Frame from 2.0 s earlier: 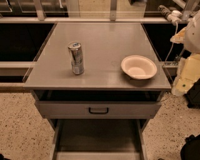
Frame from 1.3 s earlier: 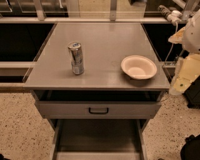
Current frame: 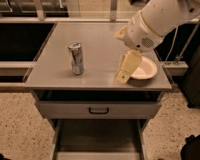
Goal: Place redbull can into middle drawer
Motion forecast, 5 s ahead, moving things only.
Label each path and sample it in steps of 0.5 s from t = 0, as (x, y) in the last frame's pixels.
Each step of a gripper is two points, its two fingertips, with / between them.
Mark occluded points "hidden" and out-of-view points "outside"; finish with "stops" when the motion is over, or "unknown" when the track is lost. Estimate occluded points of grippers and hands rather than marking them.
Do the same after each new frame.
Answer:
robot gripper: (117, 82)/(115, 36) (108, 77)/(106, 31) (91, 68)/(86, 28) (90, 69)/(87, 29) (83, 71)/(83, 35) (79, 70)/(82, 36) (75, 69)/(80, 36) (71, 67)/(77, 38) (69, 62)/(75, 42) (69, 60)/(74, 43) (69, 59)/(74, 43)

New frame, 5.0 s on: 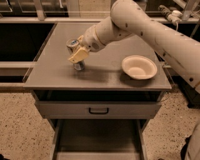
silver and blue Red Bull can: (76, 55) (86, 57) (97, 66) (107, 79) (112, 92) (115, 106) (113, 124) (111, 132) (111, 135) (112, 136) (112, 137)
robot gripper: (69, 59)/(74, 43) (79, 63)/(84, 44) (88, 73)/(95, 53) (95, 86)/(105, 66) (99, 96)/(110, 79) (102, 108)/(113, 94) (103, 124)/(113, 114) (102, 131)/(112, 123) (102, 134)/(112, 127) (104, 133)/(114, 127) (105, 134)/(115, 130)

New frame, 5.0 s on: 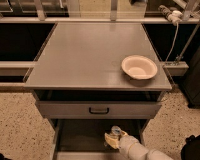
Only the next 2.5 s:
silver and blue Red Bull can: (112, 137) (112, 140) (112, 140) (112, 140) (114, 137) (117, 135)
robot gripper: (105, 134)/(115, 130) (105, 137)/(114, 133) (104, 138)/(114, 134) (105, 138)/(115, 133) (101, 141)/(120, 132) (97, 145)/(126, 132)

